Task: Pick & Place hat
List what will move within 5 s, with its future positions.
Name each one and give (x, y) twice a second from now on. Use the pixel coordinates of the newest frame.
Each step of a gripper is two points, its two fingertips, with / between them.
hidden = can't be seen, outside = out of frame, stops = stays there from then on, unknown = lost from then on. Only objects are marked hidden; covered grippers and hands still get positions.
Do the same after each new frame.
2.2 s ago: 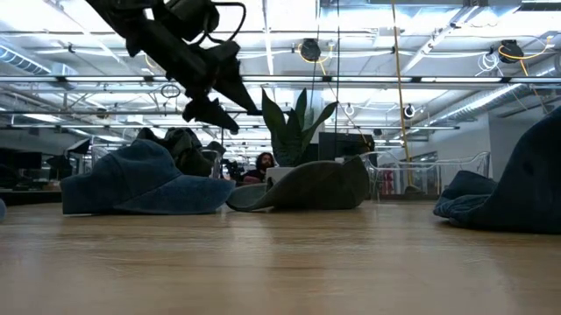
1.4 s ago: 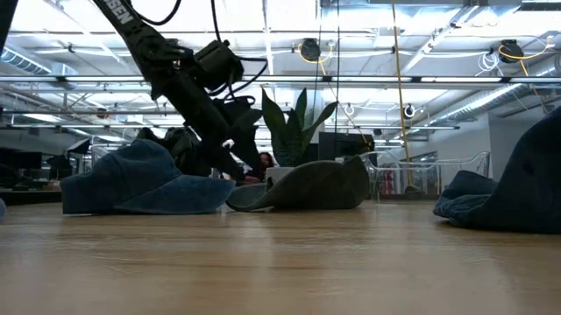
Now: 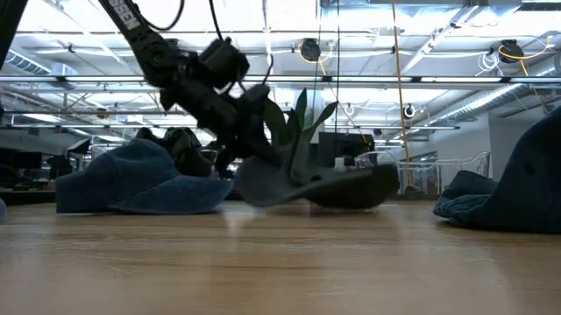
olive green cap: (317, 179) (316, 111) (285, 60) (244, 43) (205, 43) (174, 46) (174, 68) (156, 90) (139, 112) (139, 118) (143, 122)
robot's left gripper: (279, 160)/(279, 159) (280, 93)/(280, 92) (248, 46)/(248, 45) (208, 26)/(208, 26) (176, 20)/(177, 20) (162, 14)/(163, 15) (166, 41)/(167, 42) (147, 56)/(147, 56) (131, 92)/(131, 93) (131, 106)/(132, 107) (131, 106)/(132, 107)

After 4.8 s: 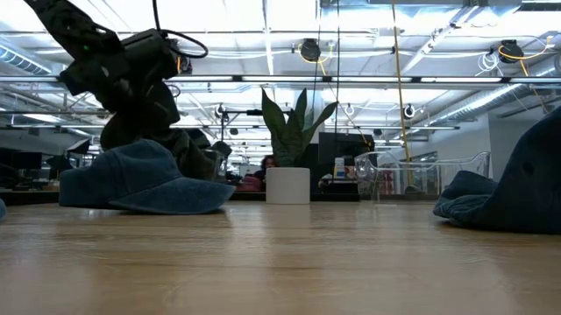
olive green cap: (142, 121) (145, 124) (149, 133) (154, 141) (157, 142) (158, 137) (158, 136) (158, 136) (158, 136) (158, 136) (161, 141)
robot's left gripper: (132, 107)/(132, 108) (129, 104)/(129, 104) (132, 111)/(133, 111) (139, 129)/(145, 132) (136, 116)/(156, 128) (148, 99)/(171, 117) (161, 82)/(175, 103) (161, 62)/(175, 81) (136, 57)/(146, 72) (119, 62)/(130, 75) (124, 82)/(138, 94)

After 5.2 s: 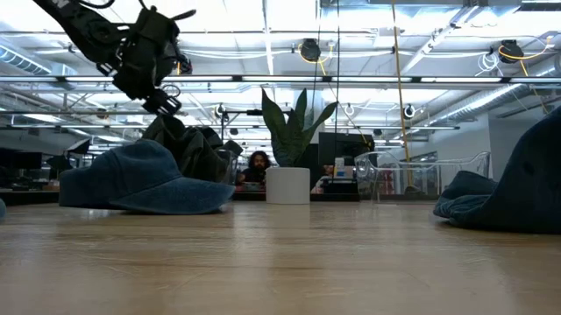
robot's left gripper: (137, 95)/(150, 105) (148, 101)/(162, 110) (194, 102)/(206, 105) (225, 100)/(227, 94) (221, 45)/(214, 23) outside outside outside (71, 41)/(72, 14) (45, 69)/(37, 44) (33, 105)/(20, 85)

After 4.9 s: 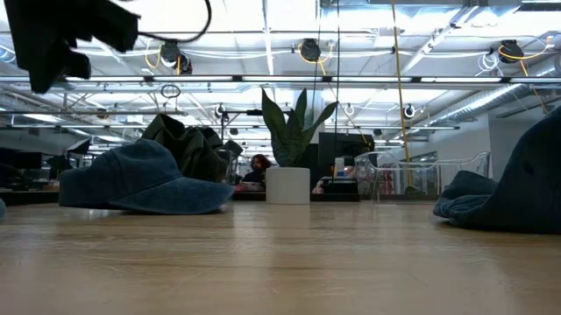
navy blue cap: (2, 208) (2, 208) (2, 208) (2, 208) (2, 208) (9, 157) (10, 136) (7, 187) (7, 191) (7, 194) (10, 194)
blue denim cap: (143, 181) (143, 181) (143, 181) (143, 181) (143, 181) (143, 181) (146, 185) (146, 185) (142, 185) (138, 185) (127, 186)
robot's left gripper: (33, 94)/(20, 71) outside outside outside outside outside outside outside outside outside outside

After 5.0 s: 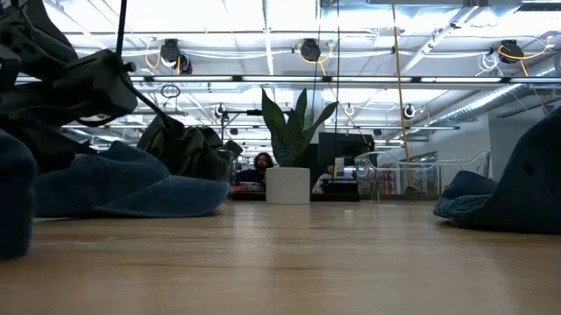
navy blue cap: (10, 194) (25, 200) (41, 126) (96, 41) (155, 7) (198, 2) (236, 5) (247, 8) (241, 7) (243, 6) (270, 18)
robot's left gripper: outside outside outside outside outside outside outside/(197, 0) (202, 16)/(202, 17) (192, 9)/(192, 9) (190, 6)/(190, 7) (187, 23)/(190, 31)

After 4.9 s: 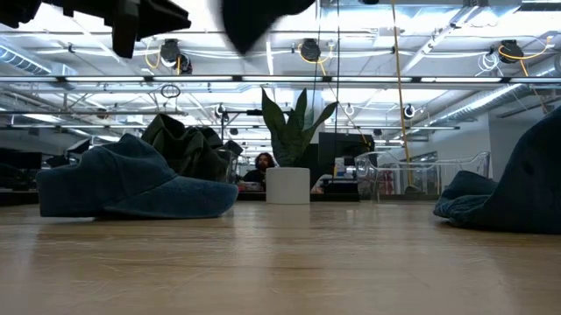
navy blue cap: (263, 14) (299, 34) (335, 55) (364, 75) (389, 94) (404, 108) (426, 131) (438, 135) (431, 151) (422, 163) (410, 167)
robot's left gripper: (187, 13)/(189, 21) (185, 45)/(187, 49) (177, 34)/(178, 34) (174, 31)/(173, 27) (174, 29)/(174, 25) (175, 27)/(173, 20) (175, 28)/(173, 19) (175, 28)/(173, 19) (173, 28)/(168, 18) (169, 24)/(161, 11) (169, 25)/(161, 11)
robot's right gripper: outside outside outside (365, 37)/(366, 38) (382, 55)/(384, 55) (401, 72)/(402, 70) (421, 93)/(422, 91) (432, 95)/(434, 93) (431, 111)/(432, 109) (413, 144)/(414, 142) (387, 157)/(389, 156)

